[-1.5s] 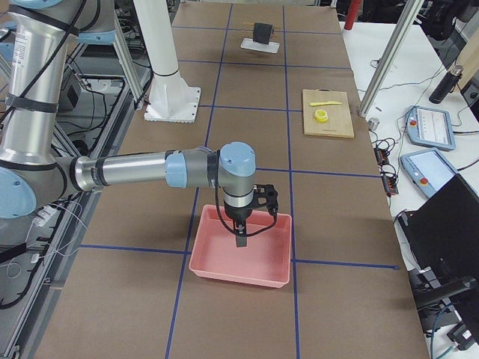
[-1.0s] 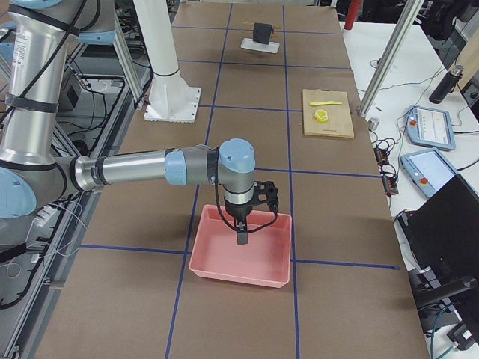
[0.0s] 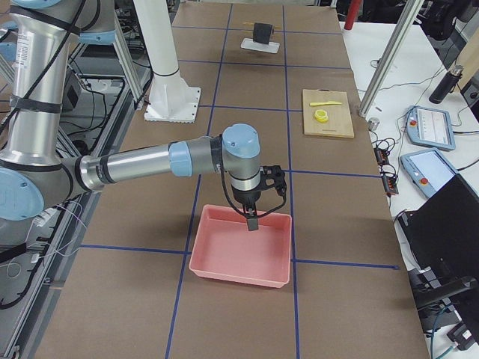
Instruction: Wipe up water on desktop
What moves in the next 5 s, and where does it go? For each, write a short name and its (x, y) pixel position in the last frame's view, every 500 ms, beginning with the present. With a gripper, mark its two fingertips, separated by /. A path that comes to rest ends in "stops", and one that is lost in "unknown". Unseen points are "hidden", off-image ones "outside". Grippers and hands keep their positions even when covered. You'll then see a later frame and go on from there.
robot's left gripper: outside outside outside (284, 3)/(280, 9) (272, 18)/(269, 23) (268, 23)/(265, 27) (266, 26)/(265, 28) (266, 27)/(265, 29) (265, 28)/(264, 29) (266, 26)/(265, 26) (267, 22)/(267, 22)
robot's right gripper: (247, 205)/(253, 229) (249, 200)/(254, 224) (251, 195)/(255, 219) stops

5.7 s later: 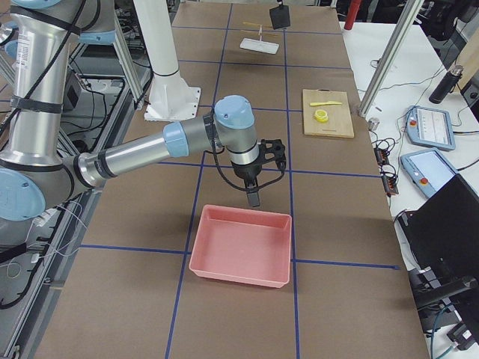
dark gray cloth: (280, 17) (281, 28) (282, 40) (284, 51) (275, 66) (268, 73) (265, 74) (261, 76) (259, 77) (258, 78) (259, 82)
robot's left gripper: (280, 10)/(280, 10) (287, 10)/(287, 10) (289, 25)/(289, 25) (284, 46)/(285, 46) (276, 61)/(276, 61) (268, 66)/(269, 66) (266, 66)/(266, 66) (262, 67)/(263, 67) (261, 66)/(262, 66) (261, 67)/(262, 66) (261, 65)/(267, 63)
robot's right gripper: (253, 182)/(256, 205) (261, 161)/(265, 185) (272, 128)/(276, 149) (270, 94)/(278, 108) (256, 92)/(268, 100) (254, 87)/(266, 92) (252, 86)/(263, 90) (254, 86)/(263, 89) (259, 87)/(260, 88) (260, 87)/(260, 87) (262, 83)/(262, 83)

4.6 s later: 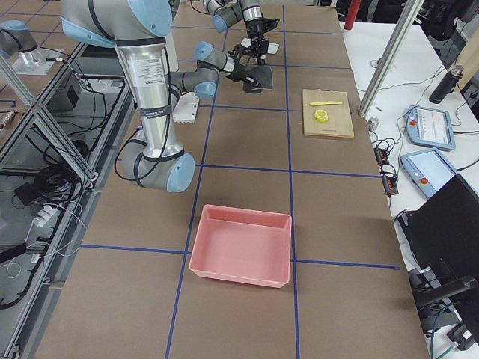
dark gray cloth: (258, 79) (259, 83) (260, 88) (263, 102) (264, 117) (261, 134) (258, 152) (256, 156) (257, 133) (257, 110) (253, 120)
robot's left gripper: (261, 67)/(262, 66) (263, 63)/(269, 61) (272, 47)/(273, 52) (279, 18)/(276, 28) outside outside outside outside stops
robot's right gripper: (260, 86)/(260, 86) (262, 82)/(263, 82) (266, 82)/(266, 82) (268, 94)/(269, 94) (272, 118)/(272, 118) (266, 144)/(266, 144) (257, 163)/(257, 164) (256, 144)/(255, 144) (251, 117)/(251, 117) (257, 99)/(257, 99) (252, 120)/(252, 120)

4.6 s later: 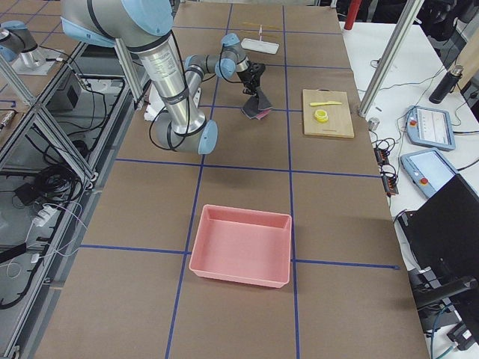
dark gray cloth: (257, 105) (252, 123) (246, 140) (241, 157) (248, 132) (249, 127) (245, 141) (242, 154) (242, 154) (249, 136) (257, 105)
robot's right gripper: (258, 99)/(258, 99) (250, 127)/(250, 127) (235, 161)/(235, 161) (235, 162)/(235, 163) (250, 126)/(250, 127) (256, 101)/(255, 101) (252, 127)/(252, 127) (237, 159)/(237, 159) (234, 164)/(234, 164) (244, 131)/(244, 131) (254, 96)/(254, 97)

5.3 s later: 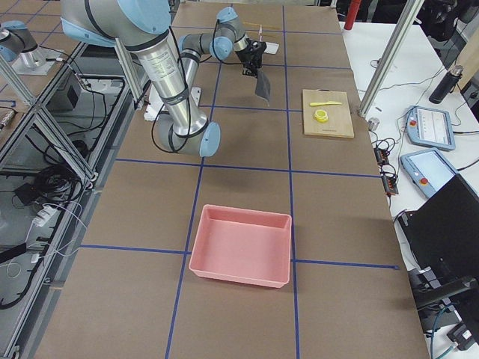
dark gray cloth: (263, 86) (264, 87) (259, 124) (254, 165) (242, 206) (235, 234) (234, 245) (235, 248) stops
robot's right gripper: (260, 78)/(260, 78) (265, 83)/(265, 83) (273, 116)/(273, 117) (256, 156)/(256, 156) (230, 197)/(230, 198) (225, 229)/(225, 229) (224, 235)/(224, 236) (226, 228)/(227, 233) (233, 214)/(232, 236) (239, 212)/(237, 235) (237, 209)/(235, 233)

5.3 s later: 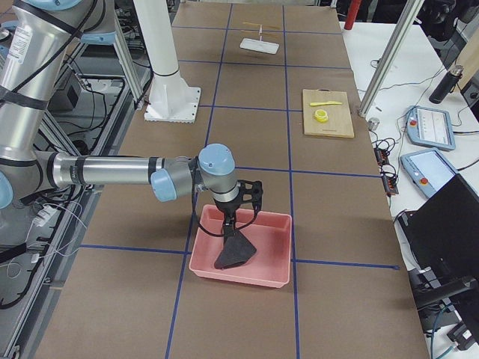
robot's right gripper: (235, 210)/(233, 233) (228, 216)/(225, 240) (218, 214)/(219, 238) (218, 212)/(218, 237) (219, 211)/(220, 236) (220, 210)/(220, 235) (220, 210)/(220, 235) (220, 209)/(221, 233) stops

